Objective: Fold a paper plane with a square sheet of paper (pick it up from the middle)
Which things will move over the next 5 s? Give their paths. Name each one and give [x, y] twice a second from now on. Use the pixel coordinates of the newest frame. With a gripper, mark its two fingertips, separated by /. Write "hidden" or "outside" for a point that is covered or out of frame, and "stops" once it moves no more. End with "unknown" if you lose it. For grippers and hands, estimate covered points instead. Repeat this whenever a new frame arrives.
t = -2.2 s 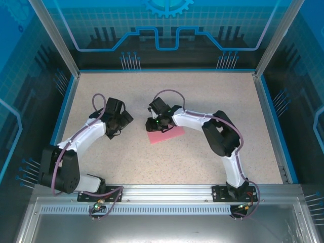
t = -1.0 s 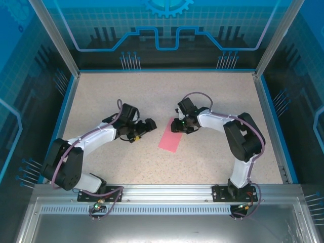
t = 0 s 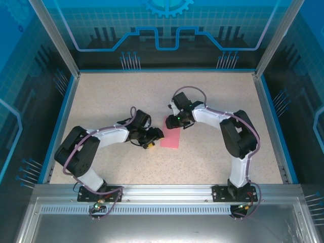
robot's left gripper: [154, 144]/[162, 139] [131, 140]/[141, 127] [127, 141]/[139, 129] [127, 142]/[138, 129] [127, 143]/[138, 130] [127, 143]/[139, 131] stops
robot's right gripper: [169, 126]/[176, 124] [160, 141]/[173, 133] [161, 144]/[173, 136] [162, 143]/[173, 136] [163, 141]/[174, 136] [164, 139]/[174, 136] [164, 140]/[174, 136] [163, 141]/[174, 136] [165, 144]/[174, 136] [164, 144]/[174, 137] [164, 146]/[175, 137]

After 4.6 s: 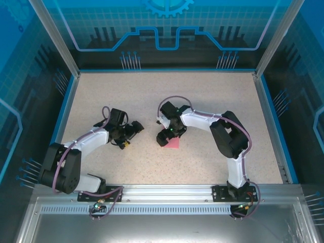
robot's left gripper: [129, 142]/[141, 131] [129, 143]/[141, 131] [130, 143]/[142, 131] [130, 142]/[142, 131] [131, 143]/[142, 131] [131, 143]/[143, 131] [132, 142]/[143, 131] [132, 142]/[143, 131] [133, 142]/[145, 130] [147, 141]/[155, 134] [153, 140]/[156, 137]

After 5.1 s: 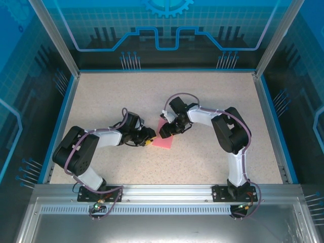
robot's left gripper: [152, 140]/[156, 137] [152, 145]/[156, 142] [150, 144]/[154, 141] [150, 143]/[154, 140] [150, 143]/[154, 140] [150, 143]/[154, 140] [152, 143]/[157, 140] [154, 145]/[160, 142] [157, 142]/[163, 139] [145, 139]/[152, 134] [134, 142]/[143, 133]
robot's right gripper: [162, 139]/[168, 137] [163, 138]/[168, 136] [163, 137]/[167, 136] [165, 127]/[170, 125] [170, 124]/[175, 123] [171, 122]/[177, 122] [172, 122]/[177, 122] [172, 122]/[177, 122] [172, 121]/[177, 121] [164, 128]/[174, 125] [157, 143]/[167, 136]

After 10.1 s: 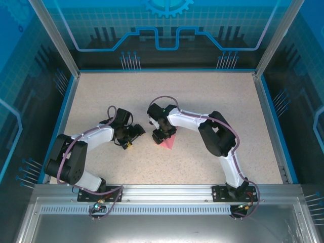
robot's left gripper: [131, 144]/[142, 135] [132, 144]/[142, 135] [143, 138]/[147, 134] [149, 143]/[152, 141] [152, 140]/[155, 138] [152, 141]/[155, 138] [152, 144]/[156, 141] stops

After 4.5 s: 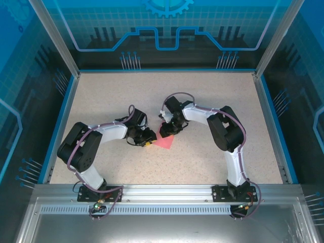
robot's left gripper: [151, 143]/[155, 141] [151, 143]/[155, 141] [151, 143]/[154, 141] [151, 143]/[154, 141] [152, 143]/[155, 142] [153, 142]/[156, 141] [156, 136]/[158, 135] [157, 140]/[158, 139] [158, 143]/[158, 142] [157, 145]/[158, 145] [159, 143]/[163, 139]
robot's right gripper: [163, 139]/[167, 138] [163, 139]/[167, 138] [163, 139]/[167, 138] [163, 139]/[167, 138] [163, 139]/[167, 138] [163, 139]/[167, 138] [164, 139]/[167, 138] [163, 136]/[166, 136] [170, 126]/[173, 127] stops

